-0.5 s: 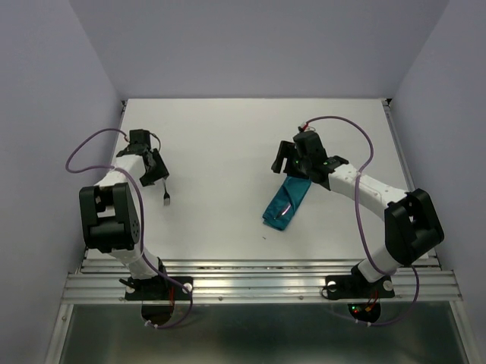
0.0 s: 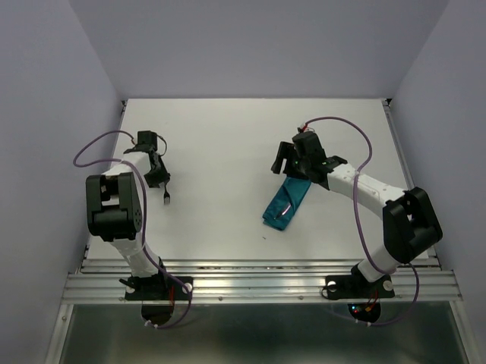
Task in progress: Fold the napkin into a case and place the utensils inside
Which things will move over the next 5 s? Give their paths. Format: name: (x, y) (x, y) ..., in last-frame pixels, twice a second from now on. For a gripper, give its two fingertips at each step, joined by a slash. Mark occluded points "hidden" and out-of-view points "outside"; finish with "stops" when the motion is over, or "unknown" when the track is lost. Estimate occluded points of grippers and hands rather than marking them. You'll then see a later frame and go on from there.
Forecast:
metal fork: (165, 187) (166, 187) (166, 186) (176, 188) (219, 197) (262, 207) (271, 209) (276, 207) (280, 204) (281, 200) (282, 196)
robot's left gripper: (159, 186)/(165, 184) (160, 185)/(167, 183) (161, 187)/(168, 185) (170, 185)/(170, 185) (232, 175)/(232, 175) (270, 202)/(270, 202) (271, 209)/(271, 209) (277, 207)/(277, 207) (280, 203)/(280, 203) (281, 200)/(281, 200) (283, 195)/(283, 195)
robot's right gripper: (272, 168)/(290, 171) (272, 167)/(290, 171) (273, 166)/(291, 170) (273, 167)/(291, 171) (297, 158)/(314, 167) (316, 155)/(336, 167) (317, 155)/(337, 168) (317, 155)/(336, 168) (313, 157)/(328, 168) (310, 167)/(318, 173) (306, 166)/(314, 172)

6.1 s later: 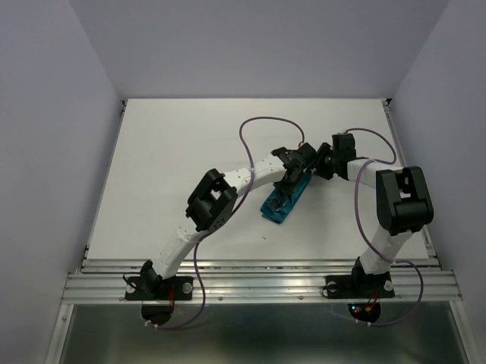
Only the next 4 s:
robot's left gripper: (281, 191)/(283, 192) (274, 185)/(285, 192) (264, 164)/(278, 171) (231, 156)/(248, 160) (210, 161)/(227, 162) (212, 164)/(229, 164) (207, 163)/(224, 163) (209, 167)/(225, 167) (209, 167)/(225, 166)
robot's right gripper: (306, 166)/(314, 172) (305, 165)/(315, 172) (313, 158)/(332, 171) (339, 139)/(361, 153) (346, 154)/(368, 169) (293, 167)/(300, 170) (294, 164)/(297, 165) (294, 158)/(305, 162) (335, 127)/(357, 143)

